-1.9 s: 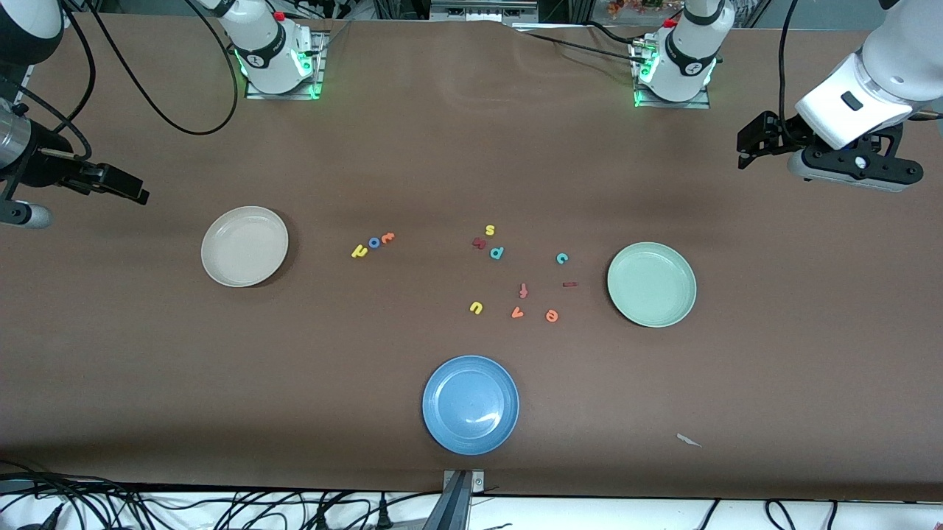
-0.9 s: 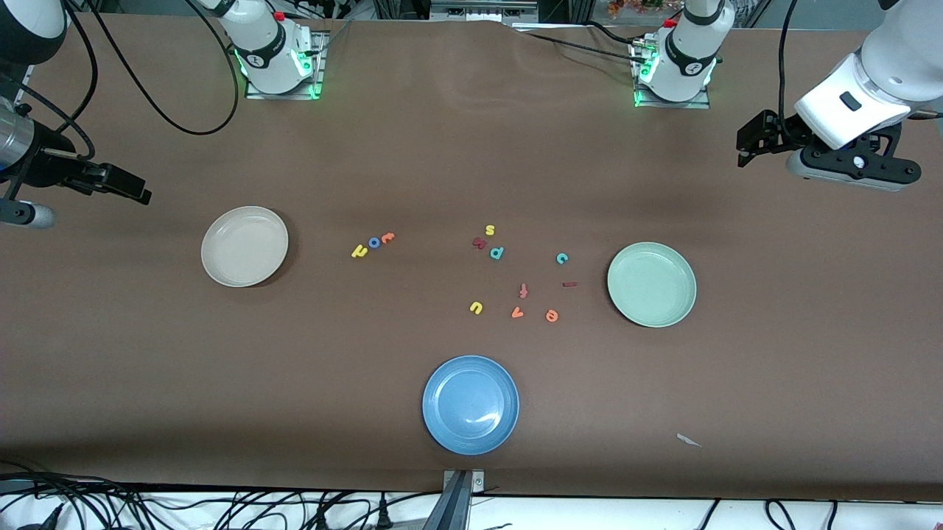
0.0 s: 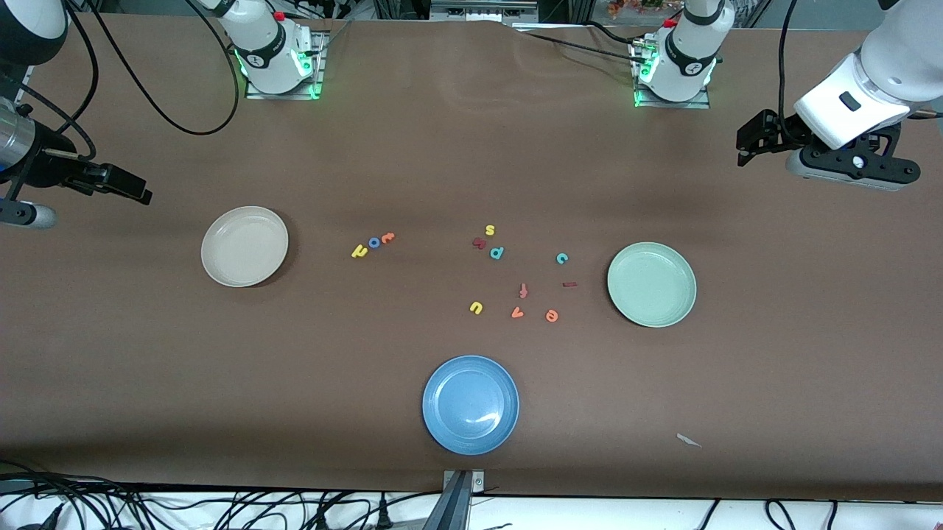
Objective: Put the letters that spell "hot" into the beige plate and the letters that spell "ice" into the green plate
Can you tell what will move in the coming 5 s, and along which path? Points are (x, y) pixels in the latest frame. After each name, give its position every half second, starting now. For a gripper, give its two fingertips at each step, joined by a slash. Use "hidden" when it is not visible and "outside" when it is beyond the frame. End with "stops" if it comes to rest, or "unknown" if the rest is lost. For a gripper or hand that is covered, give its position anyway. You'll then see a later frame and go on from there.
robot's left gripper: (741, 160)/(801, 171) (742, 154)/(801, 165) (748, 156)/(807, 166) (741, 166)/(800, 175) (740, 165)/(798, 175) (713, 174)/(769, 186) (632, 230)/(679, 248) (564, 277)/(604, 295) (530, 293)/(566, 310) (532, 303)/(566, 320) (540, 307)/(564, 321)
robot's right gripper: (97, 191)/(148, 199) (97, 191)/(148, 199) (97, 191)/(148, 199) (97, 191)/(148, 199) (98, 191)/(149, 199) (97, 191)/(149, 200) (115, 195)/(166, 204) (188, 212)/(235, 225) (278, 232)/(316, 252) (320, 234)/(352, 252) (339, 235)/(369, 251)

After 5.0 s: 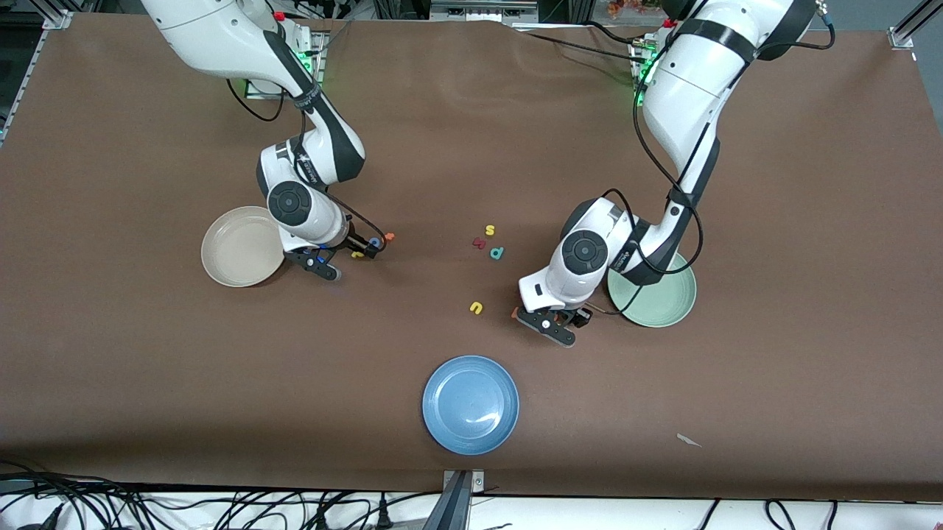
yellow letter h: (359, 250) (359, 250) (358, 252) (358, 252) hidden hidden hidden hidden hidden (228, 240) (228, 240)
robot's left gripper: (540, 307)/(564, 321) (547, 313)/(557, 319) (548, 318)/(559, 323) (562, 307)/(573, 312) (583, 301)/(594, 305) (603, 291)/(615, 295) (625, 287)/(636, 292) (635, 286)/(648, 291) (616, 283)/(650, 299) (591, 275)/(626, 297) (575, 265)/(606, 291)
robot's right gripper: (339, 235)/(369, 251) (343, 241)/(370, 255) (349, 245)/(367, 255) (355, 248)/(363, 253) (326, 241)/(335, 246) (240, 232)/(251, 235) (223, 238)/(234, 239) (220, 239)/(237, 241) (216, 234)/(254, 241) (292, 226)/(326, 243) (342, 226)/(371, 246)

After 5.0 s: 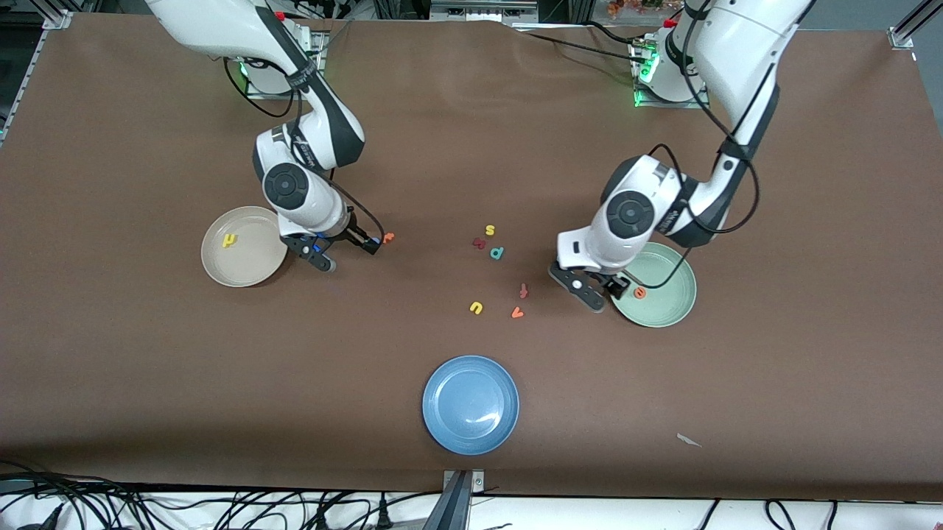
robot's left gripper: (575, 265)/(606, 291) (564, 262)/(584, 292) (565, 272)/(576, 296) (571, 286)/(572, 289) (618, 283)/(620, 287) (635, 273)/(639, 280) (604, 254)/(623, 283) (551, 235)/(582, 257) (546, 238)/(572, 256) (551, 243)/(571, 257) (554, 248)/(571, 261)
robot's right gripper: (342, 226)/(371, 246) (356, 228)/(381, 246) (362, 230)/(384, 246) (363, 235)/(385, 250) (364, 237)/(385, 252) (368, 242)/(382, 252) (370, 244)/(379, 250) (361, 242)/(370, 249) (326, 245)/(337, 251) (245, 249)/(258, 252) (230, 239)/(252, 242)

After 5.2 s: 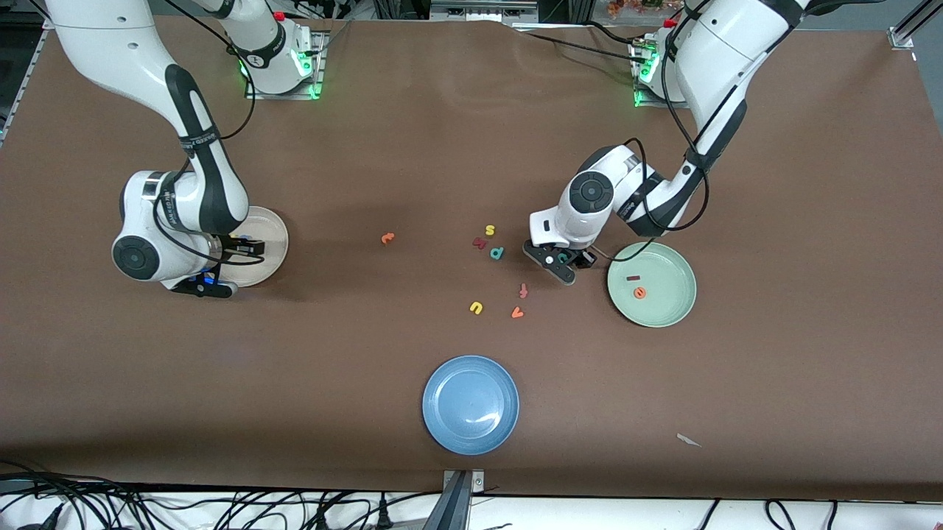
robot's left gripper: (555, 250)/(569, 261) (561, 260)/(568, 266) (581, 263)/(589, 269) (628, 271)/(636, 276) (650, 262)/(659, 267) (638, 258)/(663, 274) (637, 242)/(677, 263) (675, 239)/(728, 258) (738, 211)/(802, 224) (727, 187)/(788, 199) (726, 177)/(785, 189)
robot's right gripper: (229, 241)/(259, 244) (294, 235)/(328, 251) (358, 234)/(385, 255) (370, 230)/(392, 252) (377, 226)/(398, 247) (378, 226)/(396, 244) (380, 226)/(396, 242) (385, 230)/(395, 240) (387, 232)/(392, 237) (367, 235)/(372, 240) (282, 237)/(289, 241)

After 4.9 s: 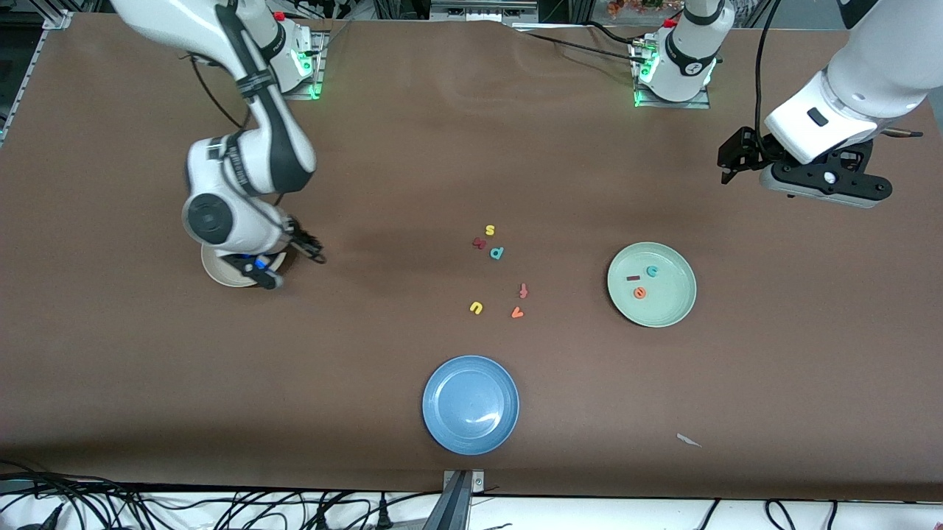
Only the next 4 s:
robot's right gripper: (305, 236)/(311, 240) (261, 237)/(268, 240) (244, 240)/(269, 247) (198, 227)/(239, 238) (150, 220)/(196, 230) (115, 221)/(168, 227) (89, 239)/(144, 241) (97, 234)/(153, 235) (101, 232)/(156, 237)

